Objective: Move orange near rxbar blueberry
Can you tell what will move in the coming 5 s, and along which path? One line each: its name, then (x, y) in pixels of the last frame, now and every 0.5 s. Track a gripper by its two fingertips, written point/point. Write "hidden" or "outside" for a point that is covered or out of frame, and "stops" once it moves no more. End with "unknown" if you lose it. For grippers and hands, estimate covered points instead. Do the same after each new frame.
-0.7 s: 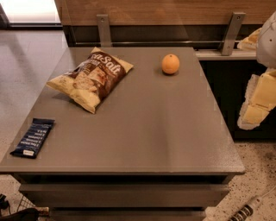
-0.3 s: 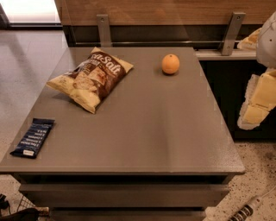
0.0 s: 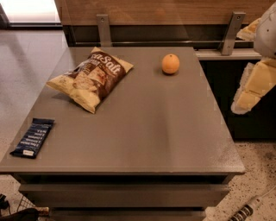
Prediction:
robot gripper: (236, 111)/(238, 35) (204, 77)/(224, 18) (187, 65)/(215, 16) (175, 63)/(208, 22) (170, 63)/(205, 28) (165, 65)/(197, 35) (160, 69)/(192, 42) (157, 73)/(184, 51) (158, 71)/(175, 56) (159, 68)/(168, 58) (159, 68)/(167, 59)

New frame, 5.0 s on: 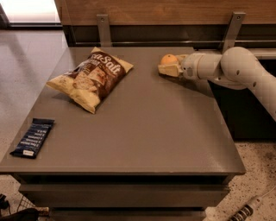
orange: (169, 64) (169, 63) (171, 62) (169, 64) (155, 79) (135, 94) (110, 108) (98, 114) (86, 120) (73, 125) (63, 128)
robot gripper: (159, 68)/(167, 59) (158, 67)/(167, 58) (159, 67)/(168, 56) (157, 71)/(166, 57) (142, 87)/(152, 71) (122, 105)/(130, 86) (99, 122)/(105, 101) (88, 128)/(93, 106) (76, 134)/(81, 112) (63, 139)/(69, 116) (53, 142)/(58, 120)

